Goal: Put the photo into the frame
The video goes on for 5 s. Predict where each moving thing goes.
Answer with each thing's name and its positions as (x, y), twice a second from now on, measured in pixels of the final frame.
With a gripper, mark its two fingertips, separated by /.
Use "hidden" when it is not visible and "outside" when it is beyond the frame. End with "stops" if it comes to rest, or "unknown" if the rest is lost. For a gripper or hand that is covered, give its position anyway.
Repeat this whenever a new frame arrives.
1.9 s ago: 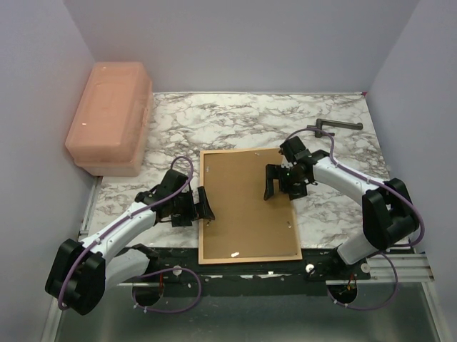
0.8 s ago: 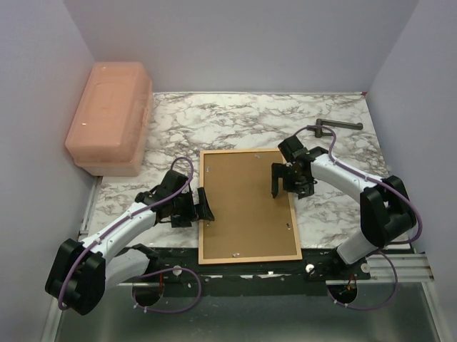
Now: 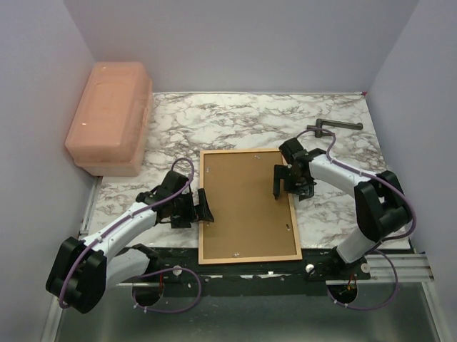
robot's left gripper: (191, 225)/(213, 219) (197, 228)/(217, 222) (199, 229)/(222, 226) (199, 229)/(223, 227) (199, 229)/(223, 228) (200, 229)/(224, 227) (199, 226)/(222, 223) (193, 221)/(217, 218) (193, 220)/(216, 218) (186, 209)/(209, 207) (184, 210)/(207, 209)
robot's right gripper: (277, 196)/(300, 198) (275, 205)/(298, 208) (276, 205)/(299, 208) (275, 172)/(297, 178) (277, 172)/(297, 176) (279, 194)/(300, 200) (272, 199)/(293, 207) stops

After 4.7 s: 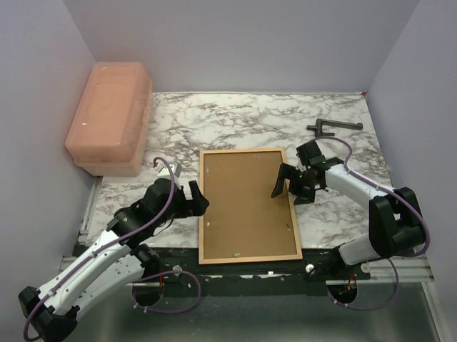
wooden picture frame: (248, 204) (248, 204) (248, 204) (248, 204) (248, 205) (247, 207) (236, 205) (235, 201) (233, 195) stops
brown backing board: (248, 204) (248, 204) (248, 204) (248, 204) (248, 205) (247, 207) (236, 205) (235, 201) (233, 195) stops
robot's left gripper: (184, 203)/(208, 202) (185, 217)/(207, 218) (194, 219)/(212, 221) (203, 219)/(205, 219) (201, 218)/(204, 218) (194, 216)/(213, 216) (182, 224)/(202, 219) (190, 219)/(209, 214) (186, 211)/(209, 205) (181, 218)/(205, 211) (180, 220)/(204, 214)
robot's right gripper: (272, 195)/(294, 202) (273, 198)/(294, 205) (272, 199)/(294, 206) (273, 199)/(294, 206) (273, 199)/(294, 206) (273, 200)/(294, 207) (259, 199)/(281, 205) (261, 203)/(283, 210) (258, 196)/(280, 202) (267, 210)/(289, 213) (270, 215)/(284, 215)

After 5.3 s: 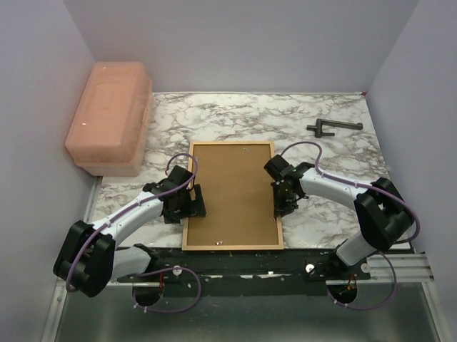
wooden picture frame: (233, 194) (233, 194) (235, 196) (241, 201) (243, 205) (243, 205) (243, 205) (243, 205) (243, 205) (243, 204) (246, 204)
brown backing board: (233, 194) (233, 194) (235, 196) (241, 201) (243, 205) (243, 205) (243, 205) (243, 205) (243, 205) (243, 204) (246, 204)
robot's left gripper: (180, 220)/(204, 214) (180, 220)/(204, 214) (188, 221)/(208, 217) (195, 231)/(216, 229) (194, 234)/(218, 231) (196, 232)/(221, 229) (196, 232)/(221, 229) (196, 232)/(221, 229) (196, 232)/(220, 229) (192, 215)/(215, 209) (200, 203)/(218, 198)
robot's right gripper: (277, 215)/(280, 215) (272, 214)/(285, 214) (259, 209)/(282, 212) (268, 217)/(291, 221) (272, 200)/(296, 207) (273, 168)/(295, 174) (273, 174)/(293, 178) (276, 175)/(289, 177) (285, 175)/(285, 175) (274, 173)/(294, 177) (272, 183)/(290, 190)

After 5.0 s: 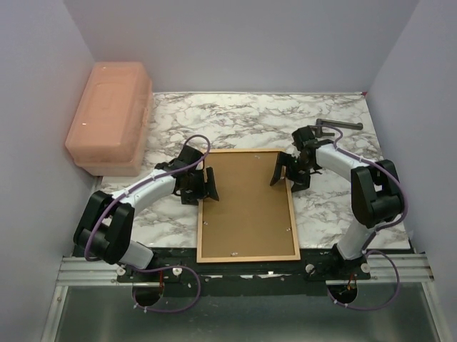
wooden picture frame: (246, 204) (249, 210) (249, 210) (249, 210) (249, 210) (249, 210) (249, 210) (249, 210) (243, 203) (238, 195) (239, 196)
brown backing board: (246, 204) (249, 210) (249, 210) (249, 210) (249, 210) (249, 210) (249, 210) (249, 210) (243, 203) (238, 195) (239, 196)
robot's left gripper: (200, 203)/(218, 198) (203, 214)/(224, 210) (202, 188)/(223, 183) (196, 178)/(215, 174) (199, 175)/(212, 173) (203, 174)/(204, 174) (193, 176)/(211, 173) (199, 211)/(216, 205) (204, 220)/(220, 214) (217, 235)/(234, 228) (221, 219)/(238, 212)
robot's right gripper: (272, 183)/(290, 190) (275, 188)/(294, 195) (274, 186)/(294, 194) (273, 187)/(294, 194) (273, 187)/(294, 195) (273, 187)/(294, 195) (275, 187)/(296, 195) (275, 196)/(295, 204) (258, 171)/(279, 177) (231, 153)/(252, 155) (259, 169)/(282, 173)

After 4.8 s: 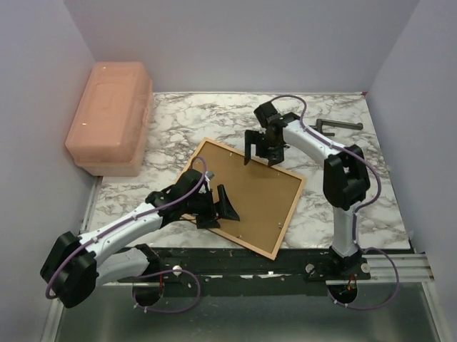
wooden picture frame: (239, 196) (239, 196) (239, 196) (239, 196) (239, 195) (239, 195) (239, 197) (238, 198) (232, 199) stops
brown backing board: (239, 196) (239, 196) (239, 196) (239, 196) (239, 195) (239, 195) (239, 197) (238, 198) (232, 199) stops
robot's left gripper: (221, 225)/(239, 217) (223, 209)/(237, 205) (205, 187)/(223, 188) (187, 186)/(212, 186) (171, 199)/(196, 192) (174, 209)/(198, 203) (177, 219)/(200, 211) (172, 218)/(195, 209) (167, 215)/(192, 207) stops
robot's right gripper: (246, 163)/(269, 165) (275, 199)/(298, 203) (282, 212)/(296, 215) (291, 199)/(294, 199) (294, 192)/(302, 191) (290, 189)/(308, 193) (281, 194)/(298, 199) (281, 198)/(300, 202) (271, 207)/(290, 208) (276, 208)/(297, 209) (282, 212)/(296, 212)

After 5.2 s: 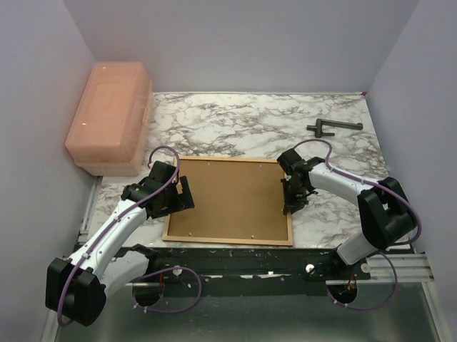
wooden picture frame: (229, 199) (230, 199) (231, 198) (237, 201) (245, 204) (253, 207) stops
brown backing board: (229, 199) (230, 199) (231, 198) (237, 201) (245, 204) (253, 207) stops
robot's left gripper: (167, 212)/(192, 205) (164, 215)/(189, 207) (163, 217)/(187, 210) (168, 217)/(193, 212) (182, 221)/(207, 219) (191, 231)/(217, 230) (192, 214)/(217, 210) (185, 193)/(209, 189) (187, 191)/(204, 189) (194, 189)/(197, 188) (191, 188)/(200, 187)
robot's right gripper: (287, 211)/(290, 211) (285, 209)/(295, 210) (276, 198)/(296, 203) (273, 195)/(291, 202) (284, 199)/(303, 206) (292, 200)/(313, 206) (289, 194)/(310, 202) (288, 190)/(310, 198) stops

